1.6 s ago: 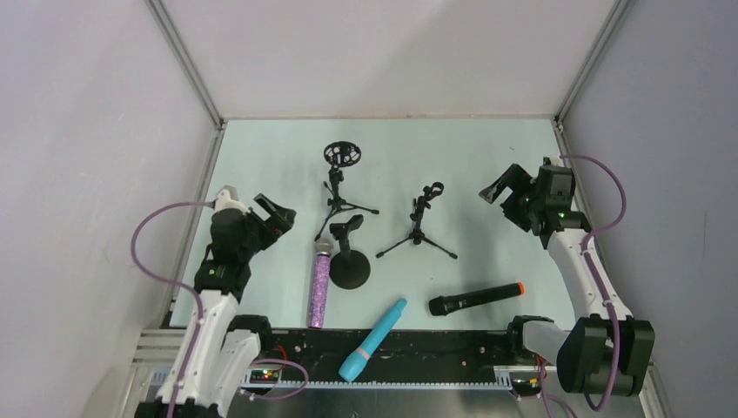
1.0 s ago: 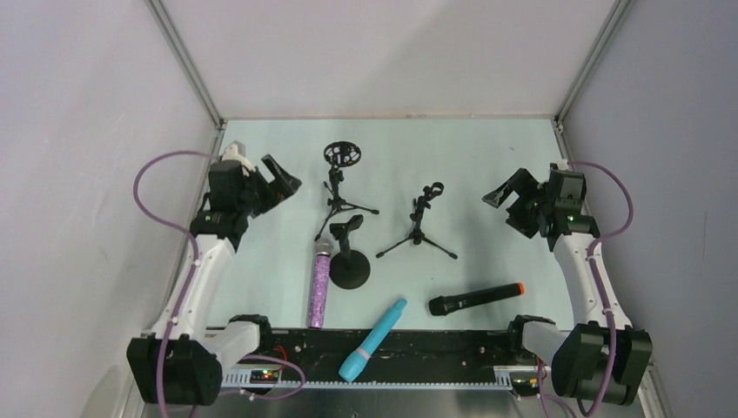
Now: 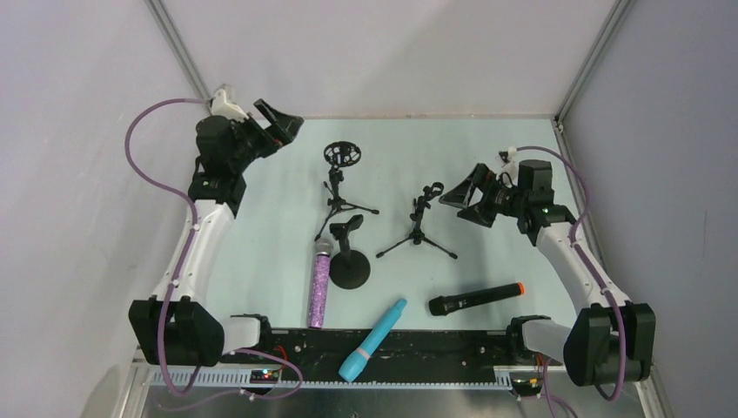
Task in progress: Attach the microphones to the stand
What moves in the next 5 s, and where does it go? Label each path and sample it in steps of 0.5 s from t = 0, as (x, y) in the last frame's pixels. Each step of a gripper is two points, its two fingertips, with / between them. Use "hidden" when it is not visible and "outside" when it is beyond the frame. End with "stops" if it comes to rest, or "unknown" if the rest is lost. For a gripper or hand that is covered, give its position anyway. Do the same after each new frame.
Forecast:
robot's left gripper: (277, 131)/(300, 118) (283, 124)/(305, 116) (288, 127)/(309, 118) stops
robot's right gripper: (441, 199)/(457, 213) (421, 194)/(432, 208) (423, 184)/(427, 197) (427, 181)/(428, 193) (422, 186)/(421, 194) (420, 188)/(419, 195) (420, 189)/(420, 193) (420, 190)/(421, 194) (419, 192)/(420, 196) (420, 192)/(420, 196) (423, 189)/(427, 202)

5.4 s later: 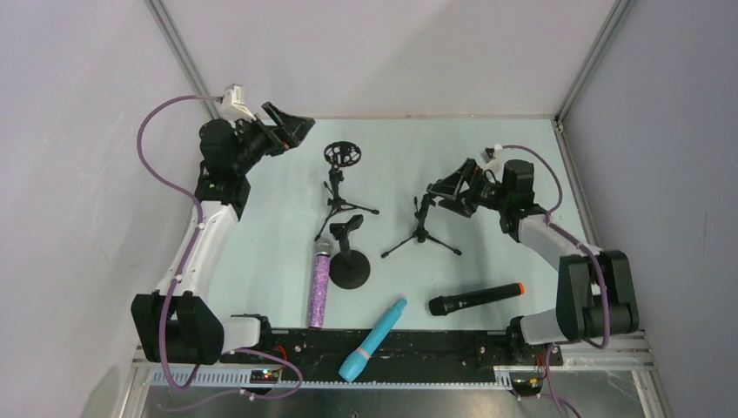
robot's left gripper: (292, 128)/(313, 120) (294, 131)/(315, 123) (294, 130)/(315, 123) (294, 130)/(315, 123) (297, 129)/(319, 123) (322, 133)/(350, 139) (342, 150)/(373, 166) (353, 163)/(386, 182) (351, 198)/(381, 215) (387, 259)/(412, 286) (369, 299)/(394, 325)
robot's right gripper: (429, 189)/(439, 202) (441, 186)/(463, 195) (432, 177)/(458, 173) (423, 181)/(447, 169) (428, 178)/(453, 166) (438, 187)/(464, 179) (451, 192)/(479, 192) (458, 198)/(484, 199) (457, 202)/(484, 205) stops

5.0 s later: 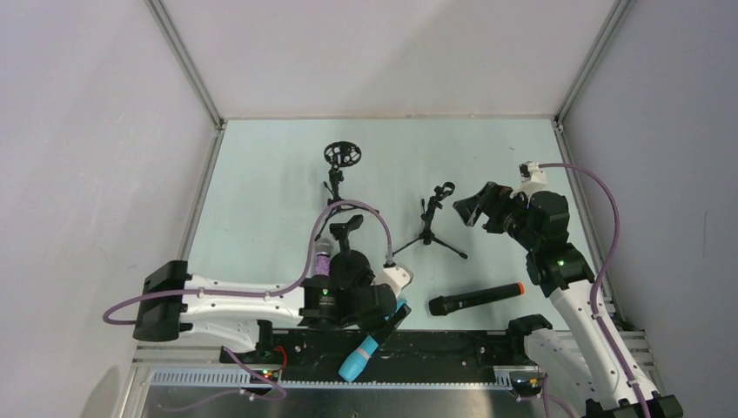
blue microphone: (371, 342) (371, 342) (371, 341) (376, 332) (390, 253) (383, 190) (383, 164) (386, 189) (384, 240) (382, 248) (381, 253)
robot's left gripper: (367, 301)/(392, 327) (358, 337)/(381, 362) (350, 350)/(367, 366) (356, 342)/(367, 353) (374, 273)/(388, 282) (368, 211)/(382, 222) (367, 184)/(379, 197) (359, 184)/(367, 199) (369, 219)/(365, 229) (376, 223)/(368, 226) (377, 230)/(368, 231)
robot's right gripper: (456, 203)/(482, 207) (452, 206)/(478, 210) (450, 206)/(475, 211) (450, 204)/(474, 210) (449, 202)/(471, 207) (448, 203)/(469, 208) (438, 210)/(456, 213) (428, 211)/(443, 210) (422, 217)/(432, 212) (412, 237)/(412, 224) (395, 260)/(389, 245)

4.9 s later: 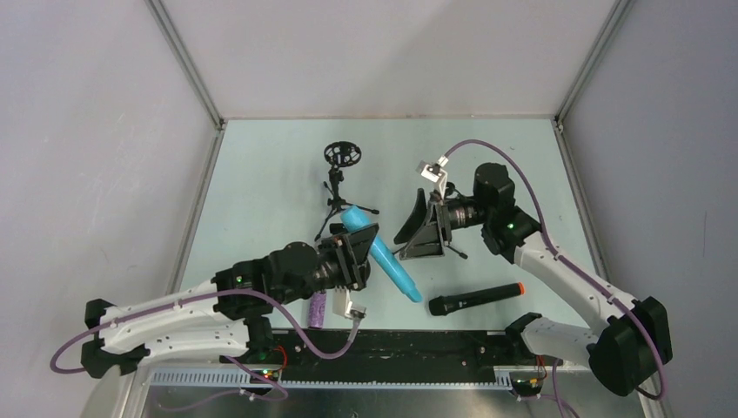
blue microphone: (381, 252) (382, 257) (382, 260) (387, 254) (419, 218) (434, 205) (451, 195) (476, 191) (491, 191) stops
robot's left gripper: (377, 227)/(367, 229) (380, 234)/(370, 235) (381, 234)/(371, 235) (387, 231)/(362, 233) (384, 233)/(362, 244) (381, 226)/(384, 267) (390, 207)/(412, 244) (409, 180)/(439, 200) (431, 173)/(461, 191) (435, 191)/(450, 203) (436, 207)/(441, 218)
robot's right gripper: (399, 255)/(394, 241) (380, 260)/(375, 250) (373, 263)/(371, 259) (375, 259)/(372, 255) (409, 214)/(411, 208) (424, 202)/(428, 197) (440, 192)/(447, 186) (469, 183)/(479, 180) (483, 187)/(493, 187) stops

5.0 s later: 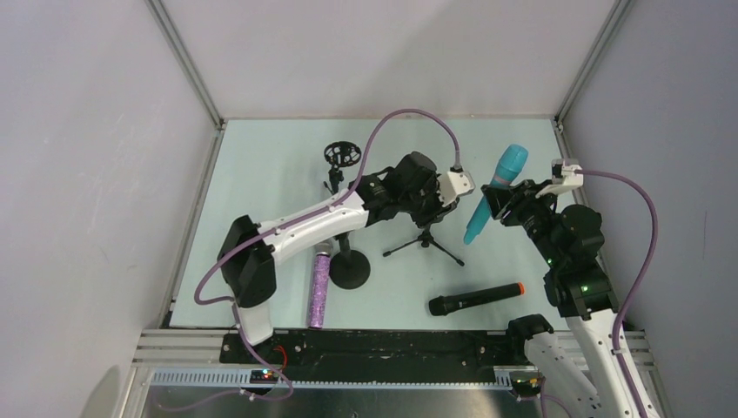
blue microphone: (496, 192) (492, 189) (492, 189) (487, 186) (484, 174) (480, 153) (476, 141) (476, 154) (475, 160) (473, 162) (470, 165)
robot's left gripper: (437, 207)/(441, 219) (438, 210)/(442, 232) (433, 190)/(442, 225) (386, 134)/(409, 162) (306, 100)/(337, 108) (292, 123)/(319, 122) (290, 119)/(317, 119) (289, 126)/(317, 126) stops
robot's right gripper: (486, 185)/(496, 185) (483, 183)/(493, 183) (482, 183)/(492, 183) (477, 180)/(487, 180) (473, 169)/(483, 168) (471, 148)/(481, 145) (463, 137)/(474, 132) (464, 150)/(475, 145) (464, 157)/(474, 152) stops

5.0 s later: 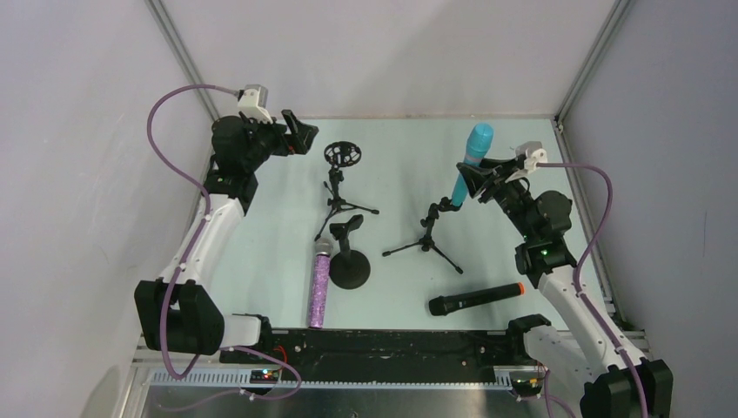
robot's left gripper: (288, 126)/(316, 128) (288, 126)/(316, 128) (288, 126)/(316, 128) (288, 127)/(316, 129) (288, 127)/(317, 128) (288, 127)/(317, 129) (289, 127)/(317, 129) (289, 127)/(317, 129) (294, 126)/(322, 129) (351, 143)/(373, 164) (399, 171)/(411, 203)
robot's right gripper: (461, 162)/(472, 157) (460, 165)/(471, 159) (459, 167)/(470, 161) (460, 170)/(470, 164) (458, 168)/(468, 163) (458, 170)/(468, 165) (458, 170)/(468, 165) (449, 183)/(472, 173) (448, 196)/(476, 183) (453, 213)/(481, 201) (455, 228)/(482, 220)

